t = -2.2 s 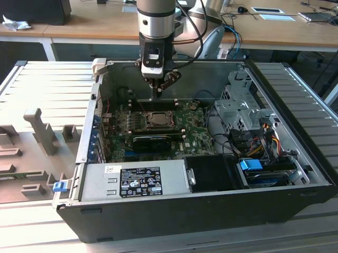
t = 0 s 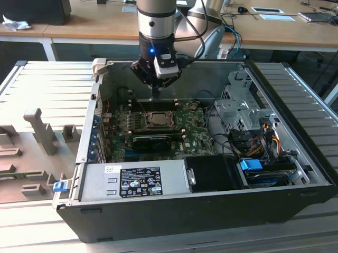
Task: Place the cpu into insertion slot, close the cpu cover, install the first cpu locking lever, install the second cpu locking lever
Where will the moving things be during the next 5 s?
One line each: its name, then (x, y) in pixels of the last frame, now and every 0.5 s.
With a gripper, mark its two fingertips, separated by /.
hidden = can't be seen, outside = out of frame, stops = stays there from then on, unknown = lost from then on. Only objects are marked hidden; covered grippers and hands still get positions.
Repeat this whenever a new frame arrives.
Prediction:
first metal cpu locking lever: (140, 105) (140, 105) (140, 105) (140, 105) (140, 105) (140, 105) (140, 105) (140, 105) (142, 104) (145, 104) (154, 106)
gripper: (157, 103)/(156, 103) (156, 103)/(156, 103) (156, 103)/(156, 103) (156, 103)/(155, 103) (155, 103)/(154, 103) (147, 104)/(147, 104) (138, 106)/(138, 106) (131, 108)/(131, 108) (134, 107)/(134, 107) (144, 106)/(144, 106) (154, 106)/(154, 106)

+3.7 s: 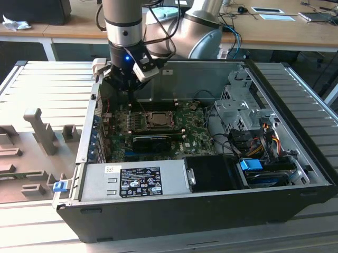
first metal cpu locking lever: (140, 105) (143, 104) (149, 105) (157, 107) (157, 107) (157, 107) (157, 107) (157, 107) (157, 108) (158, 109) (158, 111)
gripper: (132, 107)/(131, 108) (136, 107)/(136, 107) (149, 106)/(149, 106) (156, 105)/(155, 105) (157, 107)/(157, 107) (157, 110)/(157, 110) (158, 109)/(158, 109) (160, 109)/(160, 109) (162, 110)/(162, 110) (164, 111)/(164, 111) (165, 113)/(164, 113)

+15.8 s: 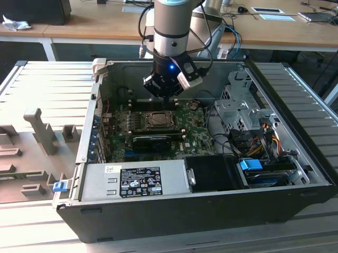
gripper: (167, 111)/(167, 111) (167, 112)/(167, 112) (167, 112)/(167, 112) (167, 112)/(167, 112) (167, 112)/(167, 112) (167, 111)/(167, 111) (167, 109)/(167, 109) (168, 112)/(168, 112) (169, 116)/(169, 116) (170, 120)/(169, 120) (168, 125)/(167, 125)

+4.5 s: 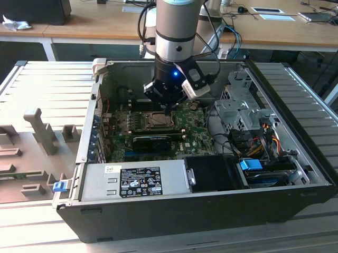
gripper: (170, 120)/(169, 120) (168, 125)/(167, 125) (166, 126)/(166, 126) (165, 127)/(164, 127) (162, 127)/(161, 127) (156, 130)/(156, 130) (156, 132)/(156, 132) (156, 132)/(155, 132) (155, 132)/(155, 132) (155, 132)/(154, 132) (153, 134)/(152, 134)

